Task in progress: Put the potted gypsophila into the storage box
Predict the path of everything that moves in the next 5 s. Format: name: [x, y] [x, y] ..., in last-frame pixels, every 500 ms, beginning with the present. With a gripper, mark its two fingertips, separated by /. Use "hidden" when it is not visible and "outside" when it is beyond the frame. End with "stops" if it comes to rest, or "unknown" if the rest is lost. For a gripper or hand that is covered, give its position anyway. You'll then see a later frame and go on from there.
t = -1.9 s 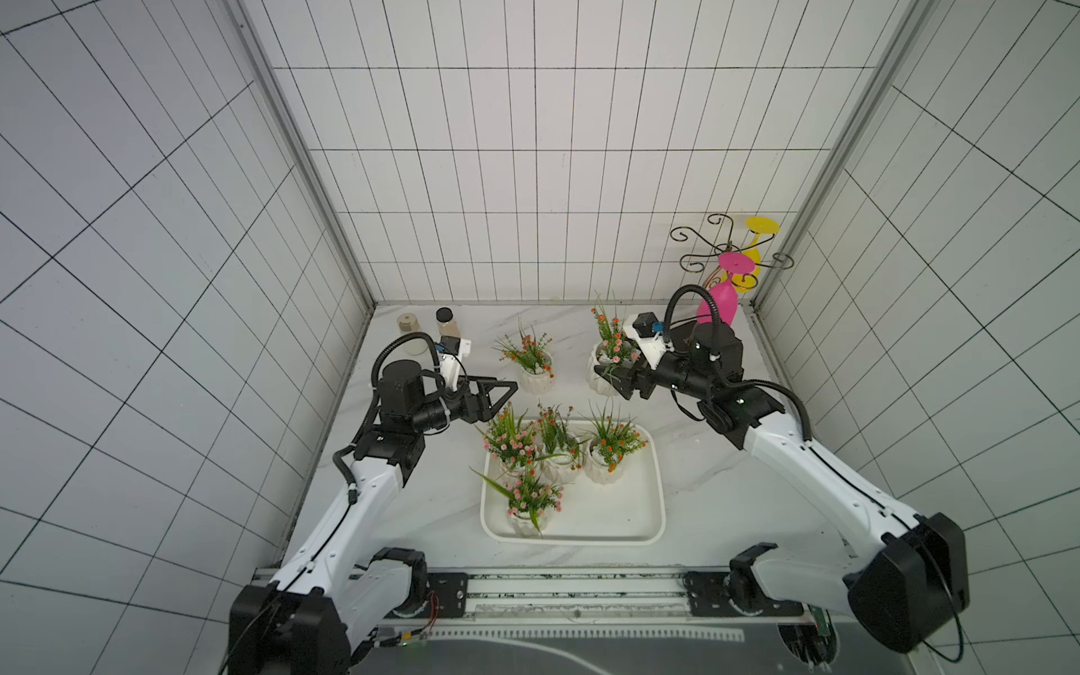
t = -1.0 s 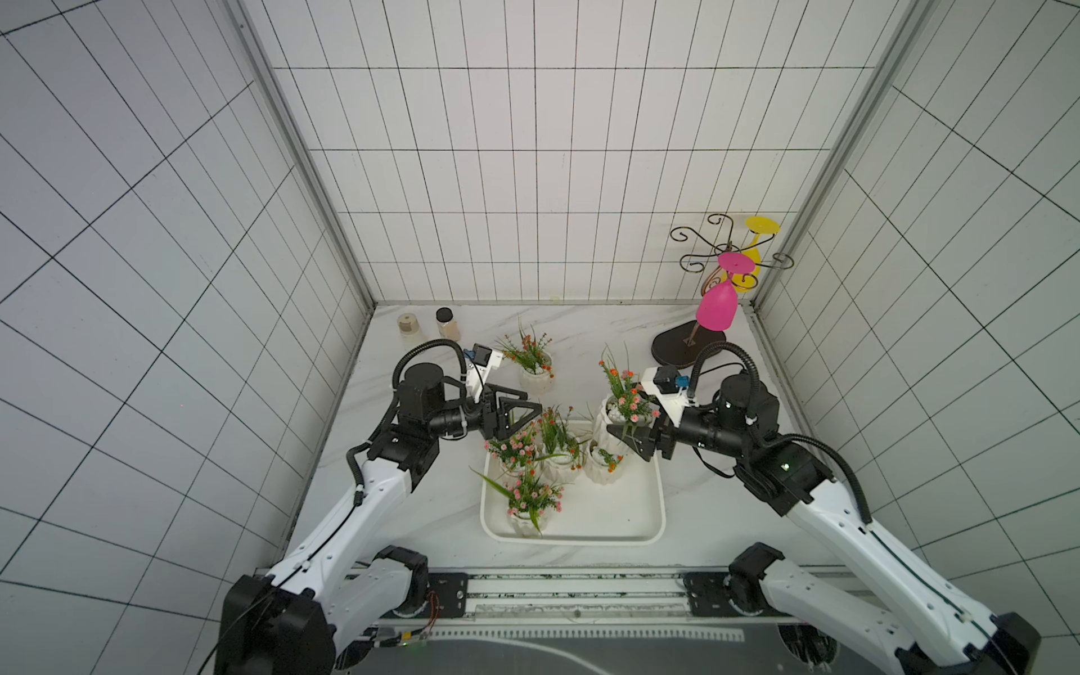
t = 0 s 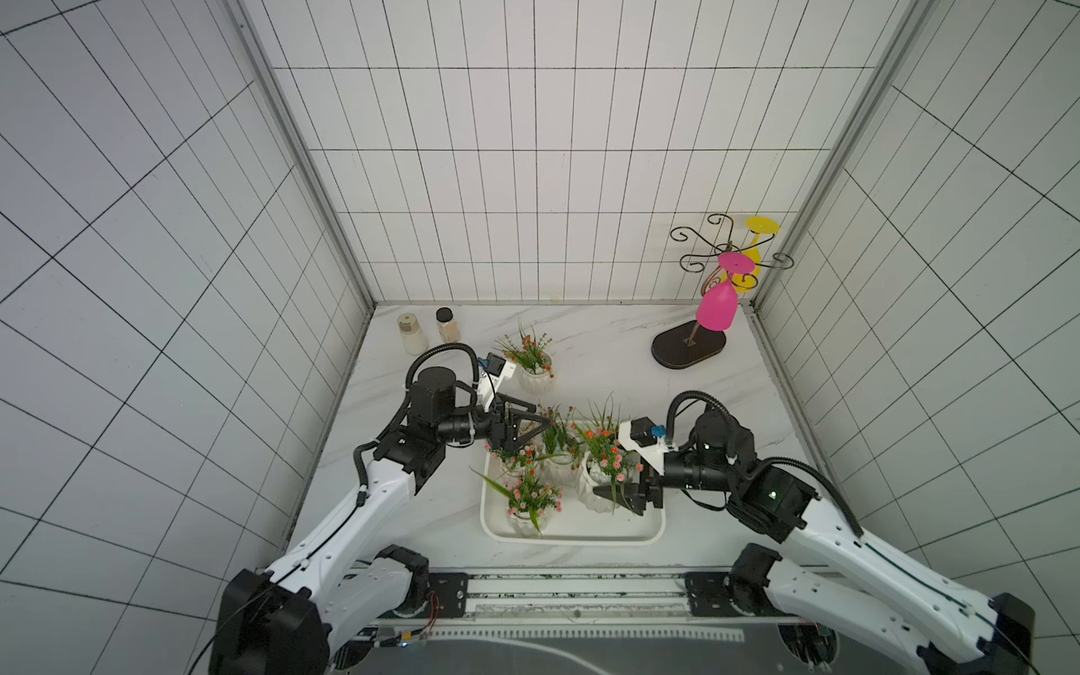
white pot with pink gypsophila: [601, 472] [592, 491] [591, 493] [589, 494] [582, 496] [575, 499] stops
robot's right gripper: [594, 489]/[600, 444] [585, 506]/[591, 461] [582, 513]/[588, 468] [578, 514]/[586, 471] [571, 514]/[578, 472] [565, 516]/[572, 475] [564, 519]/[571, 477] [562, 523]/[568, 474] [568, 520]/[576, 468] [582, 521]/[592, 469] [598, 497]/[615, 458]

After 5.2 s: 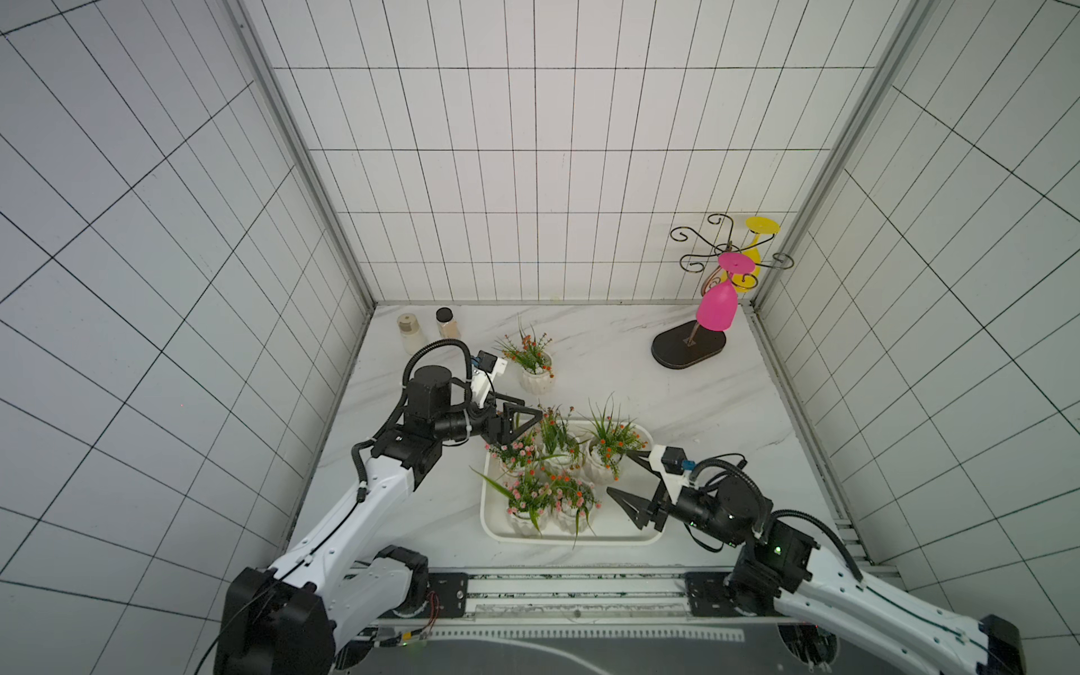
robot's left gripper: [524, 403]/[540, 414] [504, 394]/[528, 400] [485, 389]/[516, 392] [475, 389]/[511, 393] [484, 391]/[521, 399] [500, 381]/[537, 391] [503, 370]/[538, 379] [510, 362]/[544, 372] [519, 353]/[553, 365] stops
robot's right gripper: [607, 490]/[626, 455] [624, 457]/[654, 437] [640, 411]/[674, 406] [658, 398]/[686, 405] [661, 394]/[685, 403] [662, 388]/[684, 396] [661, 385]/[682, 393] [662, 382]/[683, 390] stops

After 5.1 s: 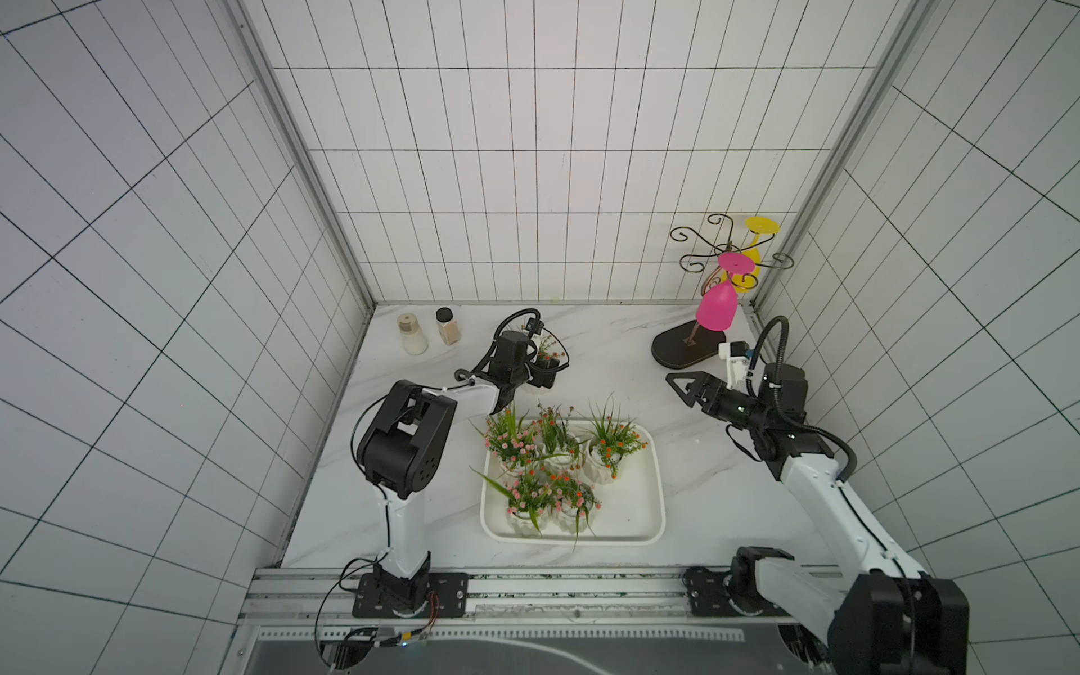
white pot with orange-red gypsophila: [540, 361] [540, 361] [540, 361] [539, 358] [538, 351] [542, 350] [550, 354] [561, 368] [547, 378] [540, 382] [537, 383]
robot's left gripper: [526, 350]/[558, 363] [527, 354]/[555, 365] [528, 354]/[556, 365] [526, 350]/[554, 362] [526, 337]/[556, 350] [533, 331]/[563, 346] [544, 338]/[572, 357] [564, 347]/[582, 366] [573, 351]/[590, 374] [547, 338]/[578, 366] [512, 338]/[546, 353]
robot's right gripper: [668, 376]/[687, 386] [669, 375]/[687, 385] [669, 375]/[688, 385] [669, 376]/[687, 385] [669, 376]/[686, 384] [669, 376]/[686, 385] [669, 377]/[685, 386] [668, 380]/[684, 388] [668, 380]/[684, 388] [667, 384]/[685, 393] [664, 400]/[686, 412]

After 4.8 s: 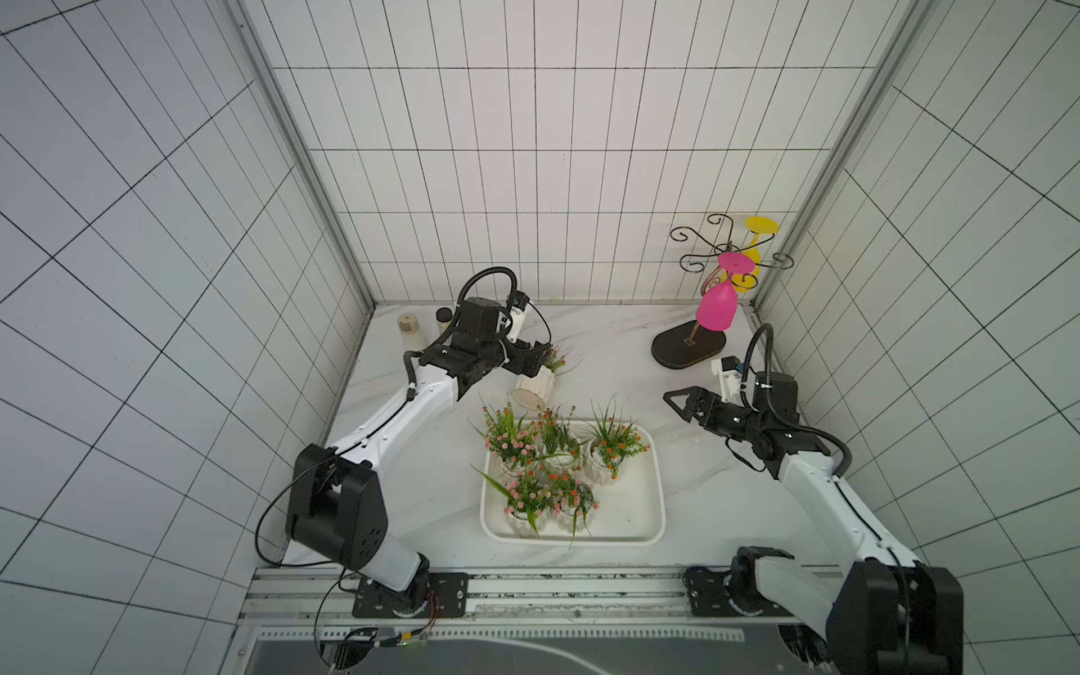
white pot with orange-red gypsophila: [537, 383] [537, 383] [535, 383] [535, 383] [540, 370] [542, 327] [544, 329] [566, 345] [566, 352] stops
robot's left gripper: [514, 337]/[549, 352] [510, 355]/[543, 369] [517, 375]/[549, 387] [521, 385]/[551, 394] [524, 378]/[554, 387] [521, 339]/[552, 353] [522, 338]/[552, 360] [547, 352]/[571, 384] stops
robot's right gripper: [665, 395]/[687, 406] [663, 403]/[686, 413] [663, 403]/[686, 413] [663, 402]/[686, 413] [662, 402]/[685, 412] [665, 395]/[685, 400] [657, 401]/[671, 391] [613, 399]/[625, 374] [581, 394]/[598, 369] [561, 372]/[579, 346] [549, 370]/[568, 346]

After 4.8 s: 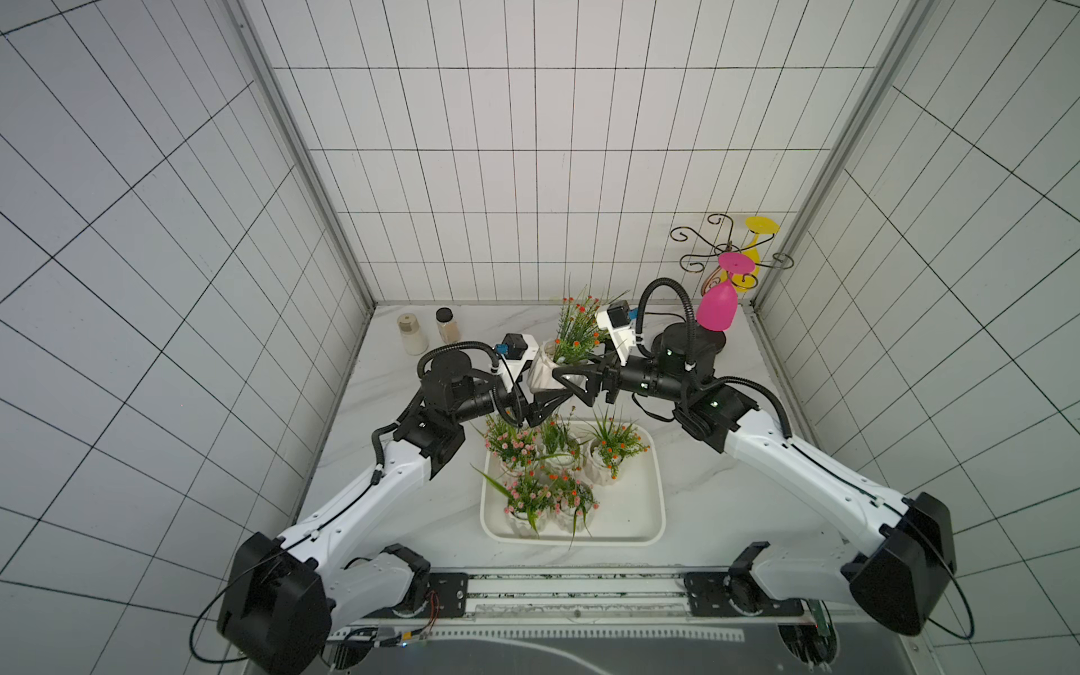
white pot with orange-red gypsophila: [562, 353] [559, 353] [557, 351] [583, 359] [609, 368] [633, 388] [649, 421] [647, 457] [637, 479] [629, 488] [623, 489]
robot's left gripper: [550, 355]/[571, 390] [549, 355]/[570, 390] [546, 351]/[569, 389] [527, 356]/[555, 395] [506, 378]/[536, 406] [489, 386]/[524, 405] stops
robot's right gripper: [553, 372]/[571, 347] [545, 366]/[563, 344] [545, 364]/[563, 341] [566, 346]/[588, 323] [595, 369]/[620, 345] [614, 396]/[640, 368] [631, 439]/[652, 405] [632, 479]/[648, 440] [630, 520]/[632, 472] [622, 523]/[623, 476] [616, 520]/[616, 475]

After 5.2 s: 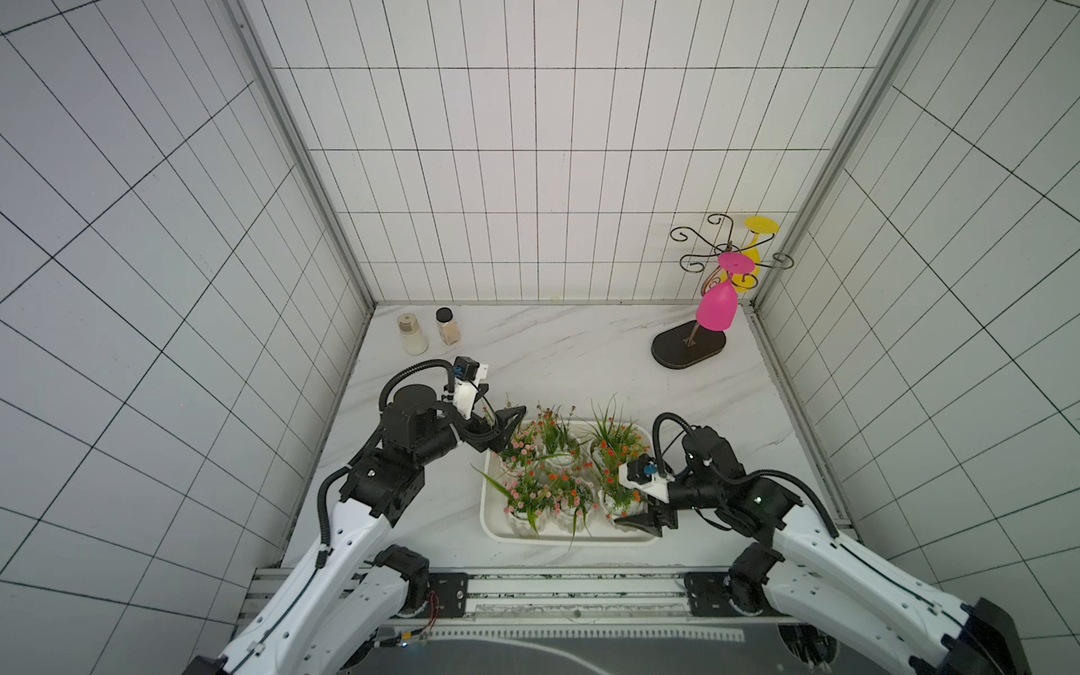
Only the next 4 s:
robot's left gripper: [488, 388]/[524, 409] [489, 388]/[524, 409] [491, 388]/[525, 410] [491, 388]/[525, 410] [466, 382]/[507, 386] [408, 384]/[452, 375] [392, 401]/[433, 389] [410, 394]/[451, 389] [416, 379]/[457, 375]
robot's right gripper: [615, 519]/[616, 476] [612, 522]/[612, 480] [616, 519]/[617, 466] [624, 480]/[645, 432] [638, 389]/[680, 367] [710, 346]/[751, 353] [700, 382]/[739, 387] stops

